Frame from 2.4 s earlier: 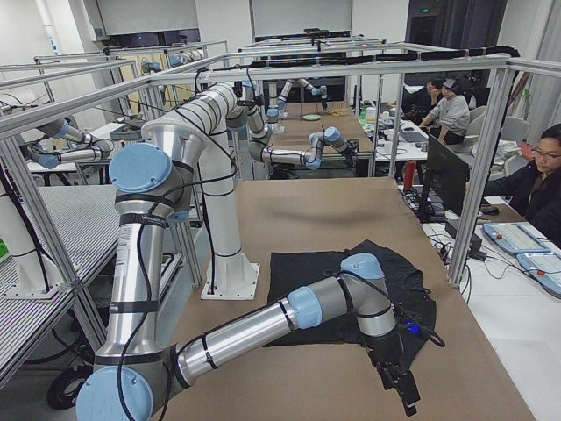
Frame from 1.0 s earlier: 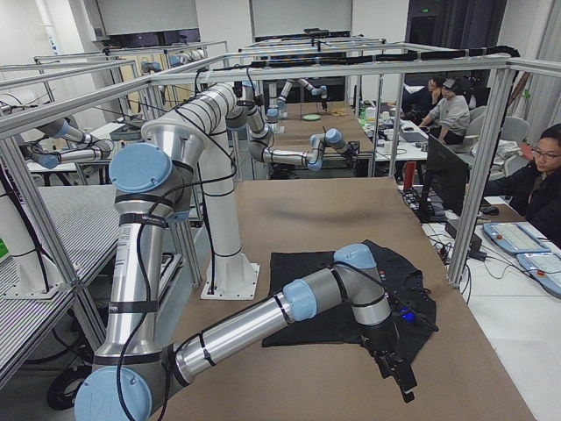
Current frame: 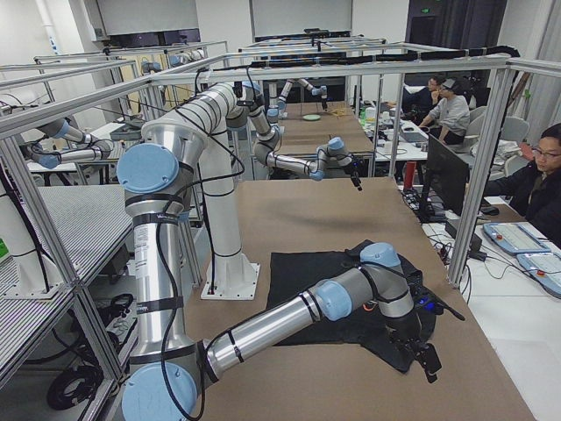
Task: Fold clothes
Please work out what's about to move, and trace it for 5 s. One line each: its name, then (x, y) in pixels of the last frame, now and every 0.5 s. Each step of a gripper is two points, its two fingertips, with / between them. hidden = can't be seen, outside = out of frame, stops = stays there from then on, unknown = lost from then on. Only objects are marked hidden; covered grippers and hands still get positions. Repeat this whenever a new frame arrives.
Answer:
left gripper: (361, 190)/(359, 189) (367, 201)/(364, 199) (373, 212)/(370, 210) (376, 222)/(374, 220) (377, 227)/(374, 226) stops
right gripper: (432, 382)/(433, 374) (427, 382)/(427, 375) (423, 383)/(422, 376) (415, 380)/(414, 373) (407, 375)/(406, 368) (405, 372)/(403, 367) (402, 370)/(401, 367) (401, 355)/(400, 353) (401, 330)/(400, 328) (401, 305)/(401, 303) (397, 293)/(396, 291)

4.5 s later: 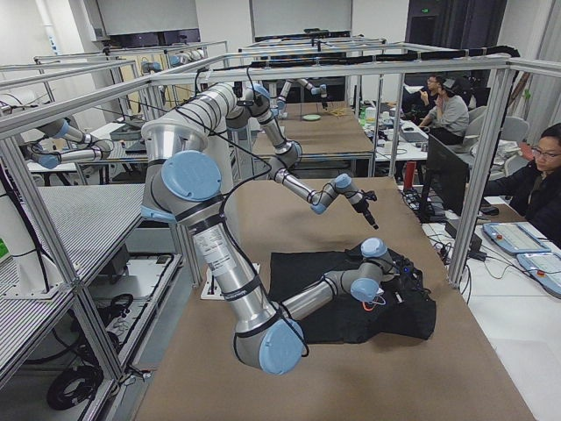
left gripper: (377, 229)/(374, 227) (377, 231)/(374, 229) (377, 234)/(374, 231) (374, 236)/(372, 234) (372, 239)/(369, 237) (369, 242)/(366, 239) (368, 241)/(367, 240) (370, 240)/(369, 240) (375, 243)/(374, 242) (380, 247)/(379, 246) (385, 250)/(384, 249)
right gripper: (401, 303)/(401, 302) (396, 292)/(396, 291) (392, 282)/(391, 281) (392, 281)/(391, 280) (392, 281)/(391, 279) (392, 280)/(391, 278) (392, 280)/(391, 278) (391, 281)/(390, 279) (389, 282)/(388, 280) (388, 284)/(386, 282) (386, 286)/(384, 283)

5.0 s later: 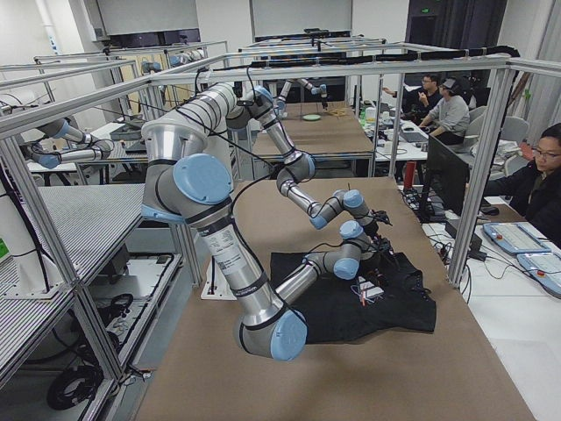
left gripper: (385, 250)/(384, 249) (388, 255)/(387, 254) (391, 257)/(389, 254) (375, 251)/(373, 249) (347, 242)/(345, 241) (326, 237)/(323, 235) (312, 235)/(310, 232) (312, 236)/(310, 233) (311, 236)/(310, 234) (311, 237)/(309, 234) (301, 240)/(300, 238)
right gripper: (386, 286)/(384, 283) (386, 290)/(383, 285) (386, 289)/(383, 284) (370, 297)/(367, 292) (344, 311)/(342, 305) (321, 326)/(318, 320) (300, 341)/(299, 335) (291, 343)/(289, 337) (281, 345)/(280, 338) (271, 346)/(271, 340) (270, 346)/(269, 341)

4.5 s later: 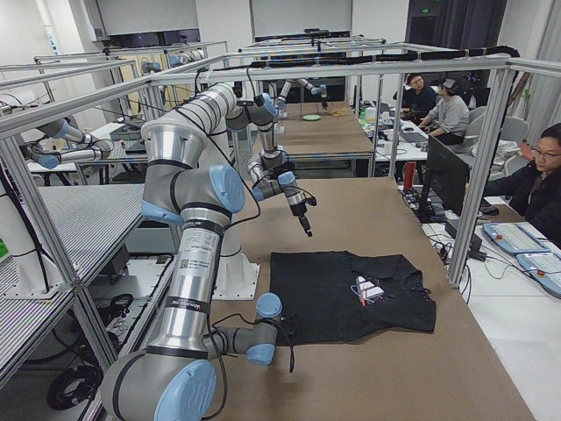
black printed T-shirt: (346, 296) (346, 296) (346, 296) (346, 296) (346, 296) (346, 295) (345, 293) (344, 291) (327, 288) (330, 289) (335, 291)
left gripper: (311, 237)/(309, 234) (301, 240)/(299, 238) (290, 244)/(289, 242) (280, 248)/(279, 245) (276, 253)/(275, 251) (275, 250)/(275, 248) (276, 244)/(275, 242) (276, 237)/(275, 236) (269, 227)/(268, 226) (281, 224)/(280, 223) (295, 222)/(294, 221)
right gripper: (271, 346)/(270, 340) (269, 346)/(269, 341) (268, 345)/(268, 341) (267, 344)/(267, 341) (266, 344)/(266, 342) (267, 340)/(267, 338) (268, 334)/(268, 333) (268, 329)/(268, 327) (254, 322)/(254, 320) (274, 322)/(274, 321) (299, 324)/(298, 322)

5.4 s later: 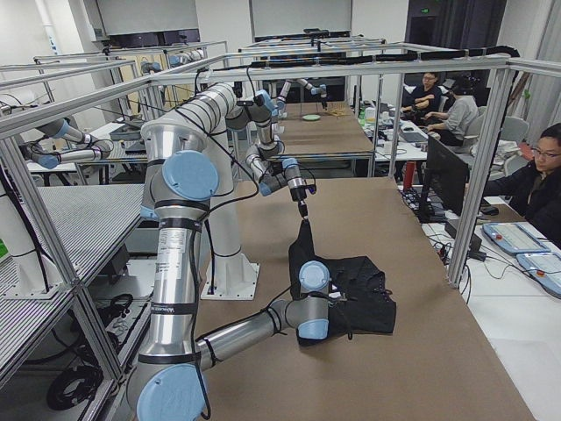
black printed T-shirt: (338, 292) (343, 293) (347, 294) (351, 295) (351, 295) (351, 296) (351, 299) stops
left gripper: (306, 220)/(304, 219) (321, 224)/(319, 223) (335, 227)/(334, 227) (348, 231)/(347, 231) (350, 230)/(348, 230) (352, 229)/(350, 229) (357, 228)/(350, 228) stops
right gripper: (317, 325)/(316, 324) (341, 326)/(339, 325) (365, 327)/(363, 326) (386, 327)/(384, 326) (389, 321)/(388, 320) (393, 316)/(390, 316) (396, 314)/(388, 314) (392, 325)/(382, 326) (374, 338)/(364, 339) (350, 345)/(341, 344) (334, 345)/(328, 343)

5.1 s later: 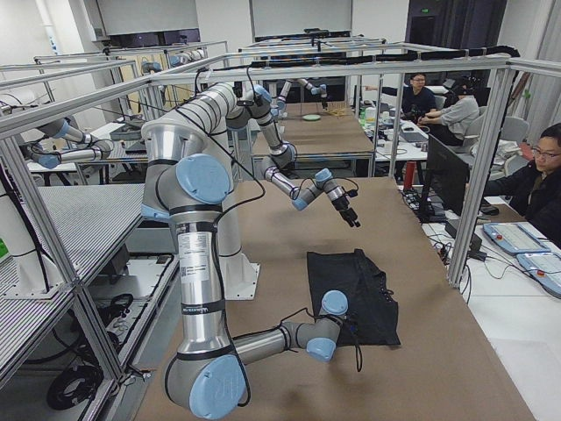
black printed T-shirt: (352, 301) (346, 299) (341, 297) (336, 296) (324, 293) (319, 293) stops
left gripper: (359, 226)/(352, 226) (360, 226)/(352, 226) (360, 226)/(352, 226) (360, 225)/(352, 226) (359, 225)/(351, 226) (357, 225)/(349, 225) (341, 230)/(334, 229) (335, 236)/(329, 235) (331, 242)/(326, 242) (328, 245)/(324, 246) (325, 244)/(323, 244)
right gripper: (330, 345)/(325, 343) (317, 338)/(313, 337) (304, 332)/(301, 331) (291, 326)/(289, 325) (273, 311)/(270, 308) (272, 304)/(266, 299) (298, 308)/(291, 303) (305, 314)/(298, 310) (308, 320)/(301, 316) (309, 324)/(302, 321) (308, 325)/(302, 322)

